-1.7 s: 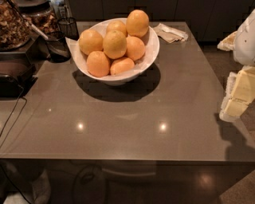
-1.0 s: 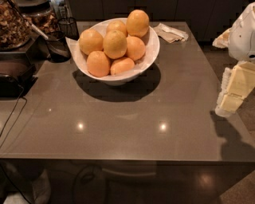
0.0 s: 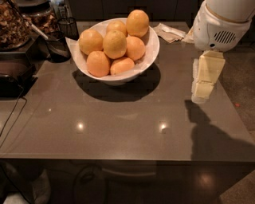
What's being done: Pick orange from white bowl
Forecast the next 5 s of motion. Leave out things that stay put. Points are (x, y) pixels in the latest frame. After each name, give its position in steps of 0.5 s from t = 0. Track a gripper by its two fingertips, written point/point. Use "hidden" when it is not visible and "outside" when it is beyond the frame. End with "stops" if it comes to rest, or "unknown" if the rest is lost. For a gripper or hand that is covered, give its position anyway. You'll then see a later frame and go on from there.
robot gripper: (198, 100)/(183, 41) (178, 84)/(169, 35) (159, 67)/(155, 30) (152, 60)/(150, 25) (141, 57)/(141, 24) (125, 54)/(126, 22) (116, 52)/(119, 22) (111, 51)/(114, 22) (110, 49)/(113, 22) (109, 49)/(113, 23) (110, 51)/(114, 25)

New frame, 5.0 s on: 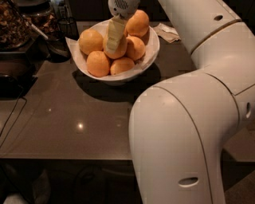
robot gripper: (110, 51)/(114, 25) (111, 55)/(115, 28) (111, 58)/(116, 31) (110, 59)/(116, 33) stops

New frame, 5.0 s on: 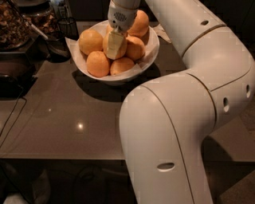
orange: (115, 44) (115, 44) (115, 44) (115, 44) (114, 43) (114, 43) (113, 42) (113, 41) (112, 39) (111, 39) (110, 41)
robot gripper: (111, 58)/(116, 35) (111, 58)/(116, 35) (110, 60)/(116, 33) (108, 62)/(115, 32) (109, 62)/(115, 32) (111, 58)/(115, 33) (110, 55)/(114, 33) (109, 54)/(114, 31) (109, 53)/(113, 30) (107, 53)/(112, 30) (106, 55)/(112, 31)

